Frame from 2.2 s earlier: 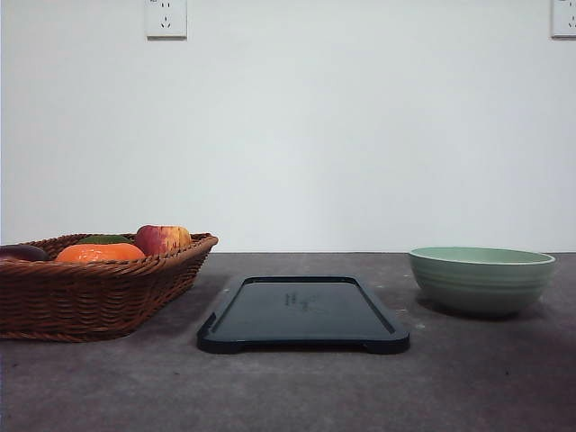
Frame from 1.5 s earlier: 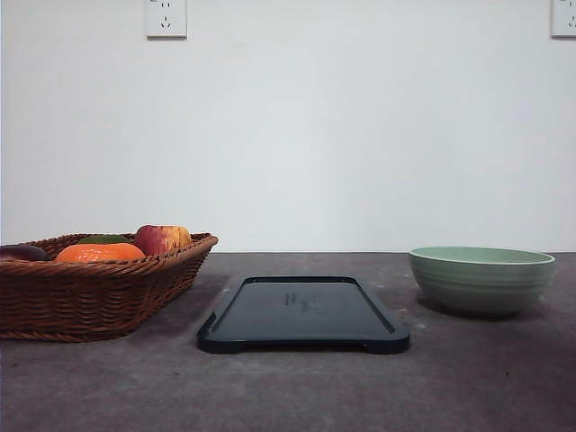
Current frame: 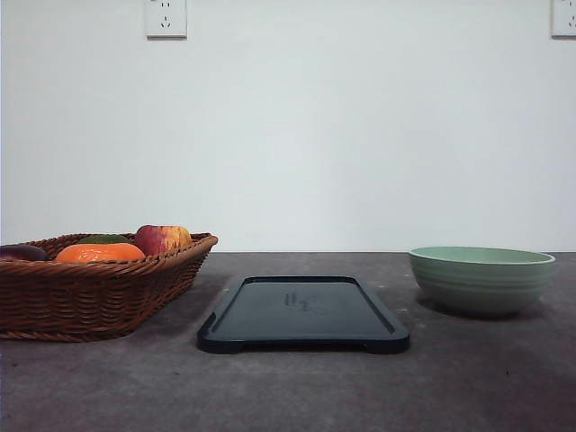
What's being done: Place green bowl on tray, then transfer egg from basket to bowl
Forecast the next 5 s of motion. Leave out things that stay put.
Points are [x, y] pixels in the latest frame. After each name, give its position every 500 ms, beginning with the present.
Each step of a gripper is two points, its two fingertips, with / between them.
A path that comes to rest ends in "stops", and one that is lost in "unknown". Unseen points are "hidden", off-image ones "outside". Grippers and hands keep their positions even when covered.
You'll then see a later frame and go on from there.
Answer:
green bowl: [481, 281] [481, 281] [481, 281] [481, 281] [481, 281] [481, 281] [481, 281] [484, 274] [449, 235] [359, 215] [295, 264]
robot's right gripper: outside outside outside [562, 105]/outside outside [532, 182]/[574, 190] [524, 253]/[558, 258] [541, 271]/[541, 271] [517, 199]/[517, 200] [386, 183]/[387, 183] [338, 244]/[338, 244]

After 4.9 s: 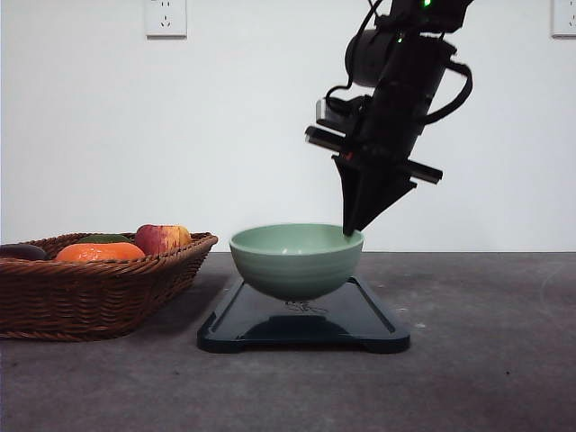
green bowl: [296, 261] [292, 276] stops
robot's left gripper: outside outside outside outside outside [19, 129]/[53, 114] [72, 211]/[105, 205] [95, 265]/[127, 260] [93, 289]/[125, 285] [105, 287]/[118, 286] [102, 201]/[115, 199]
robot's right gripper: [340, 237]/[340, 237] [326, 253]/[348, 258] [339, 219]/[359, 222] [409, 200]/[431, 204] [490, 164]/[515, 168] stops

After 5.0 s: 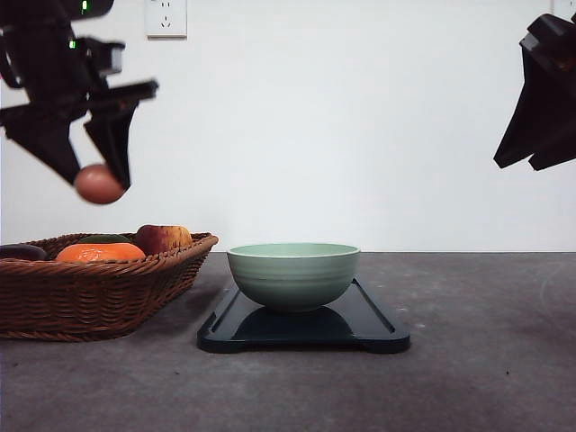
brown egg: [100, 184] [207, 161] [281, 212] [295, 241] [293, 256] [292, 265] [292, 267] [292, 267] hidden hidden hidden
robot's left gripper: [102, 201]/[115, 199] [217, 155]/[228, 149] [295, 219]/[307, 216] [305, 257]/[317, 256] [303, 269]/[315, 268] [303, 272]/[315, 271] [305, 275]/[317, 274] [305, 275]/[317, 275] [300, 286]/[324, 286] [294, 262]/[322, 260] [276, 191]/[305, 186]

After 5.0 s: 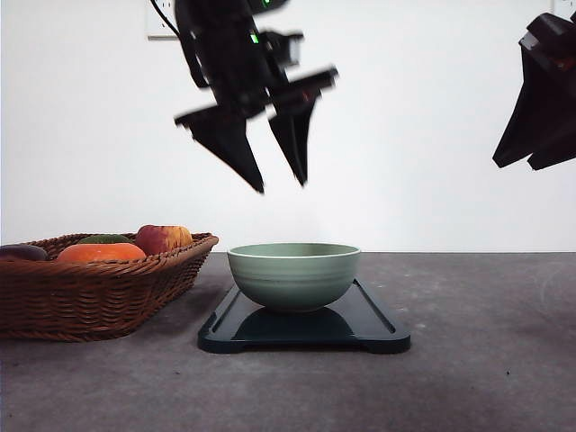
robot's left gripper: [276, 191]/[305, 186] [174, 145]/[204, 135] [5, 136]/[38, 129] outside outside outside outside stops
robot's right gripper: [492, 165]/[517, 168] [492, 165]/[517, 168] [495, 169]/[520, 172] [505, 172]/[507, 172] [502, 170]/[504, 170] [502, 170]/[504, 170] [502, 170]/[504, 170] [502, 170]/[504, 170] [522, 172]/[524, 173] outside outside

